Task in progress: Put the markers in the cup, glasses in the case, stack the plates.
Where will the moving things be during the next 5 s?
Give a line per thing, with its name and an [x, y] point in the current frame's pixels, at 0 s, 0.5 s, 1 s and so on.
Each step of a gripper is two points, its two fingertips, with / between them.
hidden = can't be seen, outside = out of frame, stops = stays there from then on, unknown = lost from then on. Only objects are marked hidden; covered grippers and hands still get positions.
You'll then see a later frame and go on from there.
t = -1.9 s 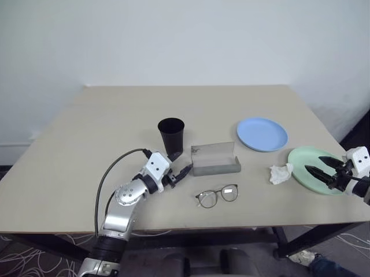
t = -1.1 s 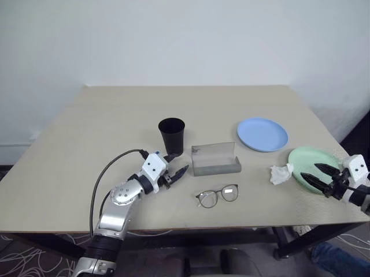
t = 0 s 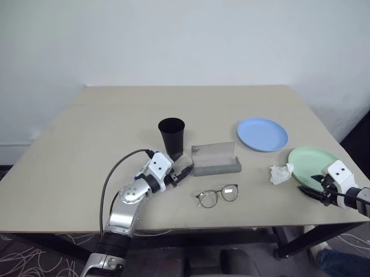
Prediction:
green plate: [319, 170] [323, 169] [309, 143] [284, 122] [269, 130] [263, 131] [260, 132] stops
crumpled white tissue: [281, 174] [283, 174] [284, 175] [284, 175] [284, 175] [284, 175] [284, 175] [284, 175] [288, 179] [277, 156] [268, 137]
right gripper: [310, 177]/[297, 187] [307, 180]/[302, 183] [295, 155]/[291, 158] [273, 133]/[269, 137] [260, 140]/[257, 143] [261, 136]/[257, 144] [268, 138]/[264, 151] [279, 160]/[276, 172] [284, 165]/[282, 173] [276, 142]/[275, 146] [270, 123]/[268, 125]

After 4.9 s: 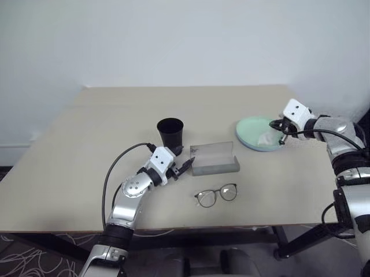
left gripper: [183, 147]/[195, 157] [183, 148]/[195, 159] [186, 151]/[197, 163] [197, 161]/[205, 174] [208, 168]/[210, 182] [213, 181]/[212, 195] [216, 186]/[215, 200] [219, 191]/[218, 198] [222, 177]/[221, 180] [224, 161]/[223, 167] [219, 175]/[217, 186]
right gripper: [269, 123]/[269, 125] [270, 123]/[265, 128] [268, 128]/[260, 137] [260, 145]/[254, 160] [258, 146]/[253, 161] [258, 148]/[251, 162] [257, 147]/[250, 161] stops

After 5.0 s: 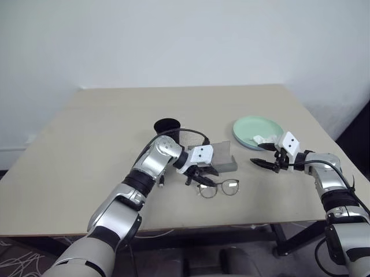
eyeglasses: [218, 189] [219, 188] [220, 188] [224, 167] [220, 139] [214, 156] [214, 160] [215, 166] [216, 168] stops
left gripper: [219, 175]/[217, 186] [221, 181]/[219, 190] [223, 184]/[222, 189] [227, 165]/[226, 167] [224, 140]/[223, 142] [218, 155]/[217, 158] [219, 162]/[217, 165] [217, 166]/[216, 169] [218, 163]/[218, 171] [219, 154]/[221, 167] [222, 143]/[223, 153]

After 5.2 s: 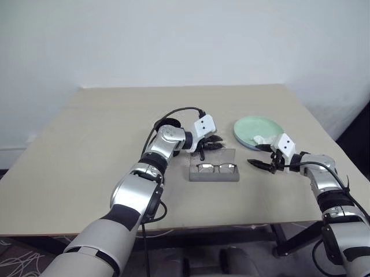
gray glasses case: [214, 166] [214, 166] [214, 168] [212, 173] [212, 175] stops
left gripper: [223, 139]/[224, 146] [213, 143]/[213, 144] [212, 147]/[212, 149] [215, 155]/[214, 156] [215, 156]/[214, 158] [216, 161]/[216, 163] [213, 170]/[213, 172] [214, 147]/[214, 148] [177, 154]/[184, 156] [154, 159]/[169, 162] [157, 161]/[174, 163]
right gripper: [255, 146]/[247, 160] [254, 145]/[246, 159] [251, 145]/[244, 160] [249, 150]/[243, 165] [246, 155]/[242, 171] [246, 151]/[240, 167] [246, 148]/[239, 165] [246, 149]/[239, 166] [244, 150]/[238, 165] [240, 149]/[234, 164] [241, 150]/[234, 165]

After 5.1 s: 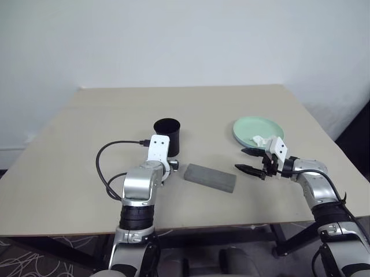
white marker with black cap: [162, 172] hidden hidden hidden [191, 130] [172, 100] hidden [169, 138] stops
left gripper: [157, 162]/[175, 163] [156, 165]/[175, 166] [171, 154]/[181, 156] [187, 140]/[193, 142] [194, 121]/[197, 123] [170, 90]/[177, 92] [161, 89]/[179, 94] [141, 91]/[159, 93] [124, 122]/[140, 126] [134, 150]/[149, 156] [140, 159]/[152, 165]

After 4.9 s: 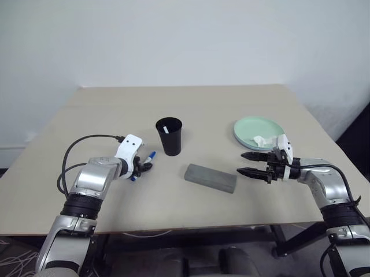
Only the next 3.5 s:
white marker with blue cap: [143, 166] [148, 167] [164, 156] [187, 99] [179, 96] [176, 115] hidden [167, 135]
left gripper: [138, 159]/[153, 165] [150, 162]/[154, 164] [167, 153]/[170, 155] [190, 96]/[194, 99] [179, 92]/[184, 95] [173, 94]/[184, 99] [170, 91]/[185, 99] [166, 107]/[180, 117]
right gripper: [240, 155]/[236, 170] [241, 154]/[236, 169] [241, 154]/[236, 169] [239, 152]/[235, 167] [239, 151]/[234, 165] [243, 141]/[238, 155] [243, 141]/[239, 155] [247, 134]/[240, 148]

